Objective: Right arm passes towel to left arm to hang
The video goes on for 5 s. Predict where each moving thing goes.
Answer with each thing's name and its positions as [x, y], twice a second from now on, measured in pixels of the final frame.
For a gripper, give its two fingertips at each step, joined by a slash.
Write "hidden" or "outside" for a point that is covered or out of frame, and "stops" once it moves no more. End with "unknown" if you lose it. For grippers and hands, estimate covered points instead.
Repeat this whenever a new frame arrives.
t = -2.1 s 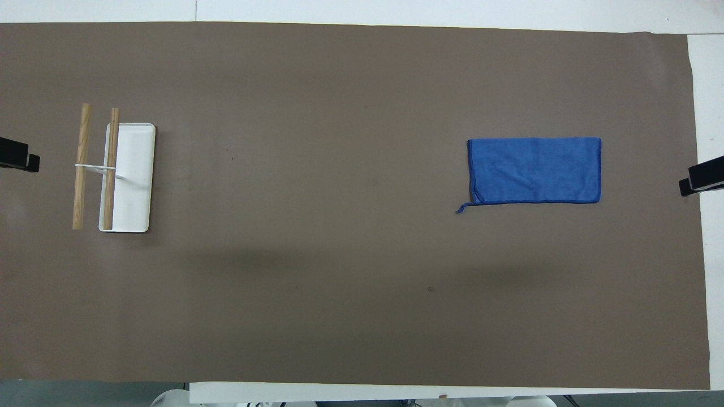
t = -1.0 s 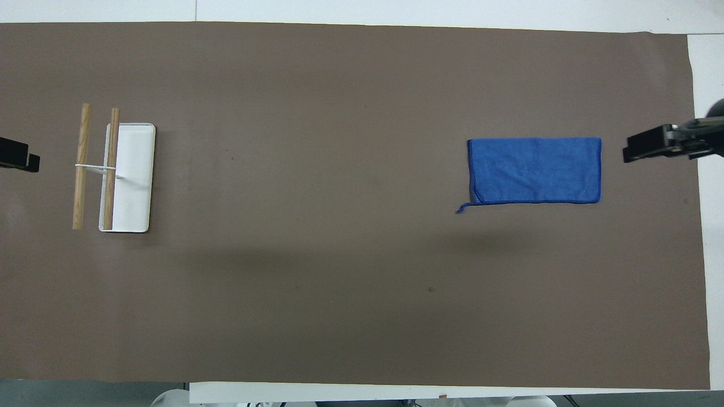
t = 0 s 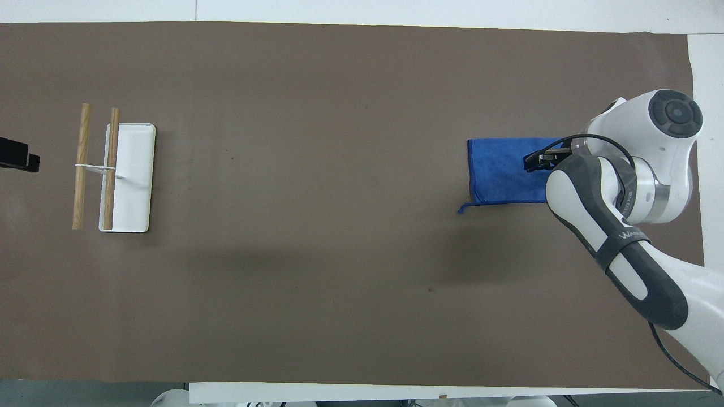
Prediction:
blue towel: [534, 171] [533, 171] [524, 167] [492, 159] [428, 161] [359, 158] [323, 145] [308, 149] [305, 154] stops
robot's left gripper: [31, 163]/outside [31, 163]/outside [31, 163]/outside [31, 163]/outside [36, 164]/outside [119, 175]/[63, 207] [239, 179]/[212, 226] [265, 147]/[251, 195] [275, 150]/[268, 197] [275, 164]/[273, 182] [274, 172]/[274, 172]
robot's right gripper: [571, 165]/[531, 166] [556, 170]/[531, 172] [543, 170]/[540, 170] [519, 152]/[516, 151] [440, 160]/[437, 158] [372, 152]/[370, 149] [333, 129]/[332, 125] [320, 134]/[320, 130] [311, 141]/[310, 137] stops

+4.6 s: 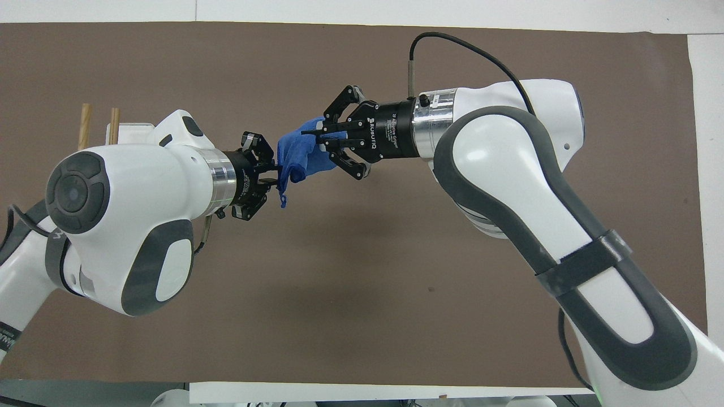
blue towel: [304, 155] [300, 154] [294, 153] [286, 153] [291, 158] [301, 177] [275, 183] [199, 155] [107, 150] [76, 151] [76, 155]
robot's left gripper: [275, 166]/[273, 179] [274, 170]/[274, 171] [268, 165]/[268, 165] [244, 158]/[244, 159] [246, 158]/[245, 158] [246, 158]/[246, 159] [243, 153]/[242, 154] [150, 124]/[150, 124] [36, 117]/[35, 117] outside outside
robot's right gripper: [311, 141]/[310, 137] [303, 144]/[303, 140] [303, 144]/[302, 140] [303, 144]/[302, 140] [303, 145]/[302, 139] [340, 163]/[321, 125] [408, 153]/[369, 125] [523, 141]/[474, 132] [674, 145]/[611, 139] outside/[664, 148] outside/[656, 154]

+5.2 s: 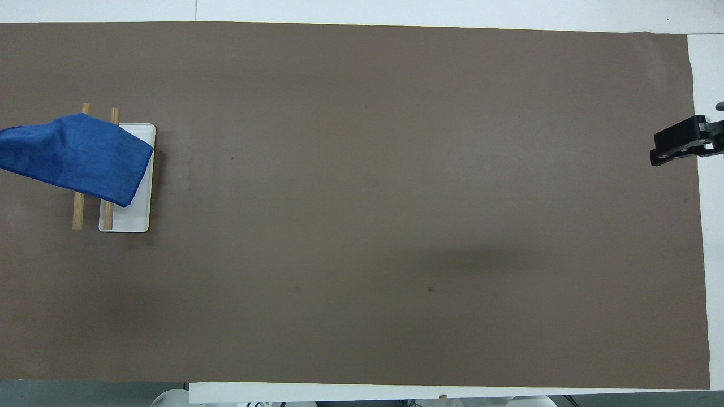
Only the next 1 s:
blue towel: [77, 156] [88, 158] [102, 159]
robot's left gripper: outside outside [10, 147]/outside
robot's right gripper: outside/[658, 158] outside/[670, 166] outside/[672, 175]

